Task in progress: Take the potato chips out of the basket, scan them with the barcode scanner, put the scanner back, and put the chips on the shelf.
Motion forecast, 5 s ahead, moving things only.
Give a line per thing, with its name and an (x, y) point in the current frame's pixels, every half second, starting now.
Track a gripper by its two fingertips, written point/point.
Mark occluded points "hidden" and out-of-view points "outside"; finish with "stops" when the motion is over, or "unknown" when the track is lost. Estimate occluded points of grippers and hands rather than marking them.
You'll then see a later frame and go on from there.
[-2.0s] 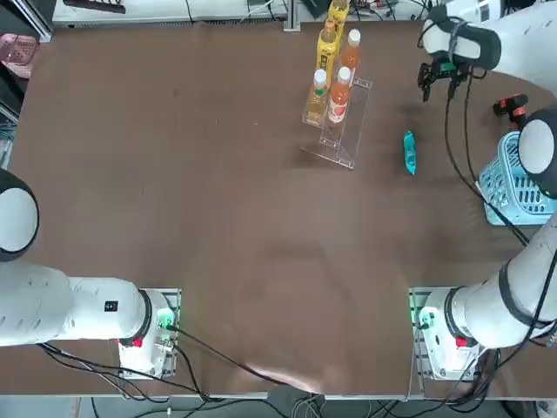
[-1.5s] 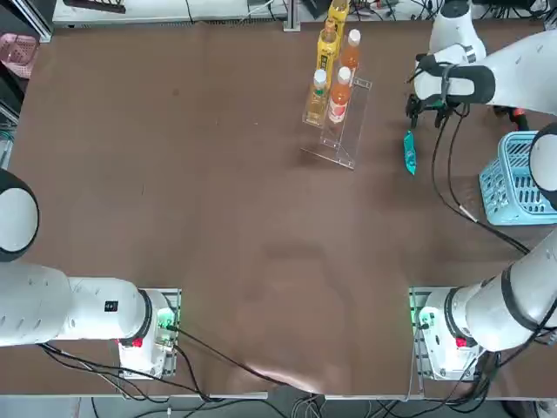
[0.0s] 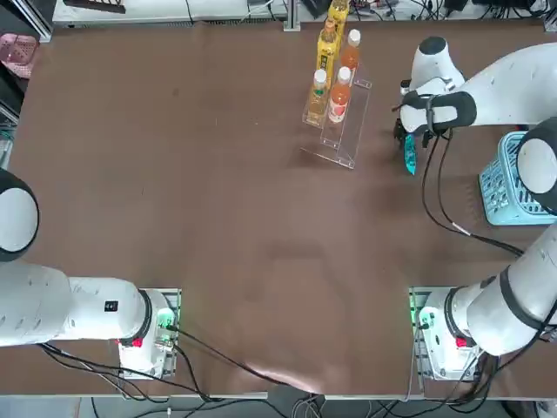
teal snack packet: (410, 152) (410, 152) (410, 152) (411, 152) (412, 151) (413, 151) (401, 133) (386, 119) (377, 119) (368, 127) (361, 134)
right gripper: (400, 149)/(425, 148) (400, 153)/(424, 152) (400, 157)/(424, 155) (402, 155)/(422, 154) (404, 154)/(420, 153) (406, 152)/(419, 152) (394, 135)/(408, 136) (379, 121)/(392, 123) (368, 120)/(382, 123) (360, 127)/(374, 131) (354, 134)/(367, 138)

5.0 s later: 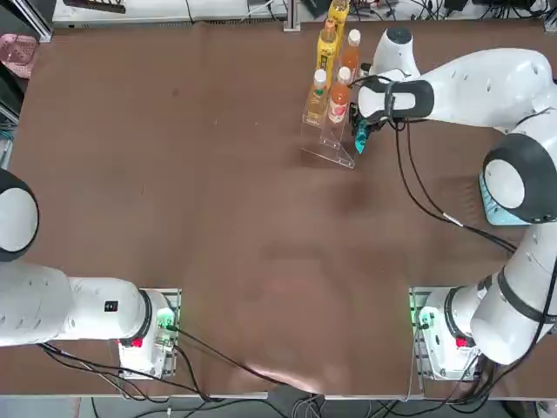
teal snack packet: (361, 134) (361, 134) (355, 132) (353, 132) (351, 136) stops
right gripper: (354, 134)/(367, 138) (354, 134)/(367, 138) (349, 132)/(369, 138) (347, 129)/(370, 136) (372, 105)/(394, 111) (406, 79)/(429, 83) (443, 45)/(470, 45) (479, 18)/(509, 19) (491, 24)/(523, 25) (503, 29)/(537, 30) (505, 29)/(539, 30)

